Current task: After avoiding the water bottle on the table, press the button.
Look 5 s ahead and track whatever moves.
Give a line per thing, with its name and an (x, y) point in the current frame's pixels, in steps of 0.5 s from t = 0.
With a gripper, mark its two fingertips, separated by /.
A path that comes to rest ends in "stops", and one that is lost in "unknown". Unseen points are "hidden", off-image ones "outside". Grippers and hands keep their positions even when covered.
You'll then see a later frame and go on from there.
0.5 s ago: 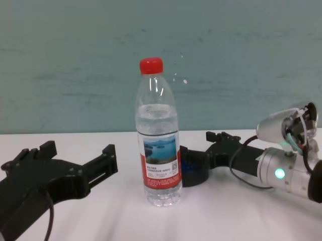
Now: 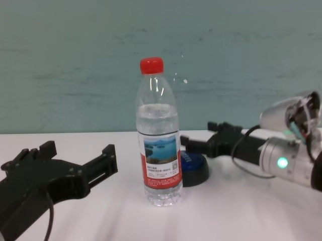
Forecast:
robot's right gripper: (179, 133)/(206, 121) (190, 117)/(217, 105) (218, 114)/(246, 103) (243, 111)/(273, 101) (240, 114)/(275, 104) (221, 132)/(259, 121) (207, 141)/(246, 131) (211, 140)/(251, 131) (227, 143)/(268, 134) (236, 148)/(277, 138) (242, 155)/(284, 143)

